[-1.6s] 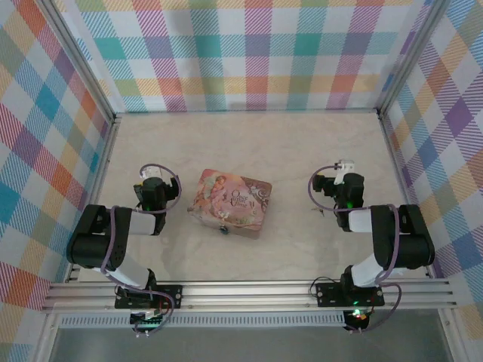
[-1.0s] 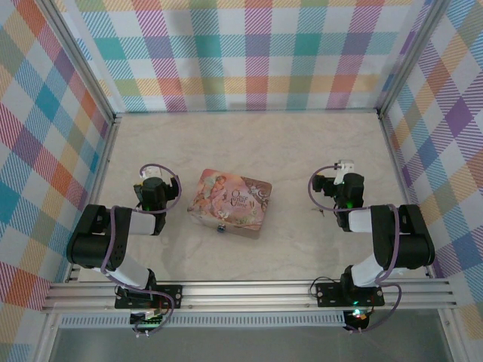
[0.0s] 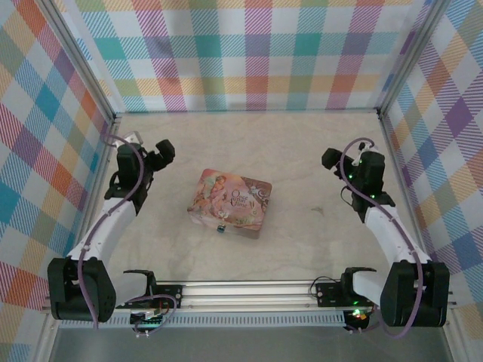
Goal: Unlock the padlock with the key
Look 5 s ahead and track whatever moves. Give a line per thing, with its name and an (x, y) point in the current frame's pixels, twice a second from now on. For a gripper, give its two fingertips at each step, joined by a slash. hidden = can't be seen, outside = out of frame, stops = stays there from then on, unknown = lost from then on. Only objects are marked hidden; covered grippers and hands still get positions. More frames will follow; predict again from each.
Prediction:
pink illustrated tin box: (230, 204) (237, 204) (243, 204) (249, 202) (253, 194) (257, 185) stops
small blue padlock: (221, 228) (229, 229) (237, 230) (244, 229) (249, 220) (255, 211) (258, 206) (256, 207) (257, 207) hidden hidden
robot's left gripper: (143, 157)/(166, 145) (177, 193)/(194, 179) (197, 203)/(214, 191) (213, 205)/(229, 196) (221, 191)/(238, 182) (225, 188)/(243, 179) (222, 190)/(243, 180) (217, 190)/(238, 180) (208, 193)/(229, 184) (244, 211)/(267, 211) (265, 224)/(288, 229)
robot's right gripper: (329, 153)/(349, 164) (299, 180)/(314, 194) (275, 207)/(290, 219) (271, 205)/(283, 215) (275, 187)/(289, 196) (278, 176)/(293, 185) (277, 176)/(292, 186) (276, 178)/(292, 189) (294, 179)/(313, 189) (317, 190)/(332, 198) (314, 203)/(327, 210)

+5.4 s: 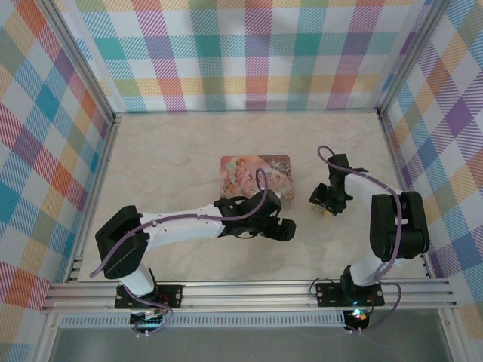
small keys on a ring: (319, 210) (319, 210) (319, 210) (317, 205) (315, 198) (307, 170) (291, 164) (288, 159) stops
robot's left gripper: (268, 225)/(290, 231) (269, 225)/(291, 231) (271, 225)/(293, 231) (270, 225)/(292, 231) (263, 212)/(286, 216) (257, 184)/(275, 183) (273, 164)/(284, 166) (281, 160)/(287, 164) (286, 160)/(290, 165) (286, 162)/(289, 164) (286, 163)/(286, 163)
robot's right gripper: (314, 203)/(325, 209) (317, 206)/(323, 210) (320, 208)/(323, 210) (316, 211)/(317, 211) (317, 193)/(317, 193) (309, 167)/(309, 167) (294, 158)/(294, 158) (290, 156)/(290, 157) (288, 152)/(288, 152) stops

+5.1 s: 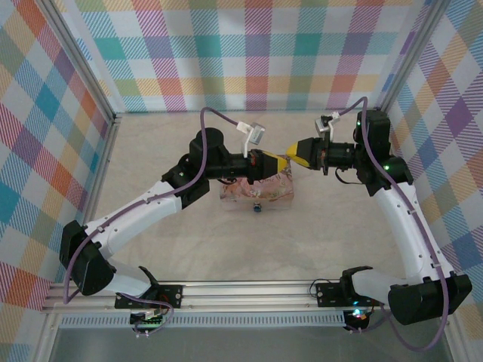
small keys on a ring: (286, 158) (284, 166) (282, 174) (281, 181) (280, 181) (283, 179) (286, 176) (290, 173) stops
robot's left gripper: (286, 163)/(286, 163) (281, 168)/(281, 168) (279, 181)/(279, 181) (279, 183)/(280, 183) (278, 183)/(280, 184) (275, 178)/(280, 183) (275, 175)/(281, 177) (278, 170)/(284, 172) (286, 172)/(292, 173) stops
robot's right gripper: (287, 152)/(287, 153) (288, 158)/(290, 162) (286, 166)/(288, 169) (279, 175)/(280, 176) (280, 176)/(280, 176) (283, 170)/(283, 170) (288, 169)/(288, 170) (297, 163)/(297, 163) stops

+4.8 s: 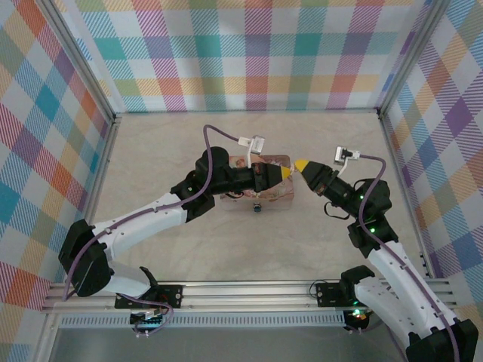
small keys on a ring: (292, 170) (291, 172) (290, 174) (286, 181) (285, 193) stops
robot's left gripper: (289, 172)/(289, 172) (288, 175)/(289, 175) (287, 175)/(287, 175) (280, 177)/(280, 177) (276, 195)/(276, 195) (278, 196)/(278, 196) (280, 195)/(280, 195) stops
robot's right gripper: (297, 162)/(297, 162) (295, 166)/(295, 166) (295, 166)/(295, 166) (294, 174)/(300, 178) (288, 181)/(290, 181) (287, 191)/(287, 191) (286, 196)/(287, 195) stops

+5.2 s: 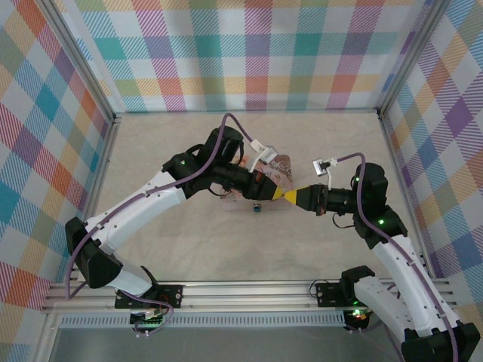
robot's left gripper: (280, 194)/(280, 194) (280, 194)/(280, 194) (281, 195)/(281, 195) (281, 194)/(281, 194) (280, 194)/(280, 194) (279, 191)/(281, 191) (241, 185)/(258, 187) (206, 184)/(232, 179) (215, 169)/(239, 162) (224, 163)/(247, 157) (227, 160)/(250, 154)
robot's right gripper: (286, 195)/(286, 195) (286, 197)/(286, 196) (287, 193)/(289, 191) (287, 195)/(288, 194) (287, 196)/(287, 196) (288, 195)/(288, 195) (295, 185)/(295, 185) (311, 174)/(311, 174) (313, 171)/(314, 171) (306, 180)/(307, 180) (301, 184)/(301, 184)

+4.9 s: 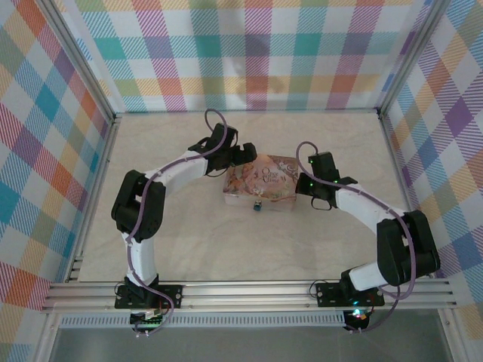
pink illustrated tin box: (262, 181) (260, 181) (257, 182) (255, 181) (253, 180) (253, 177) (252, 176) stops
small blue padlock: (257, 206) (256, 207) (251, 207) (252, 206) (255, 204) (254, 200) (249, 199) (249, 198) (251, 197) stops
robot's left gripper: (228, 160)/(251, 154) (214, 168)/(237, 161) (227, 204)/(250, 203) (239, 209)/(262, 213) (249, 207)/(269, 214) (254, 204)/(267, 208) (249, 203)/(262, 205) (247, 198)/(260, 200) (248, 199)/(262, 201) stops
robot's right gripper: (301, 183)/(301, 184) (298, 187)/(298, 187) (293, 189)/(294, 189) (291, 188)/(292, 188) stops

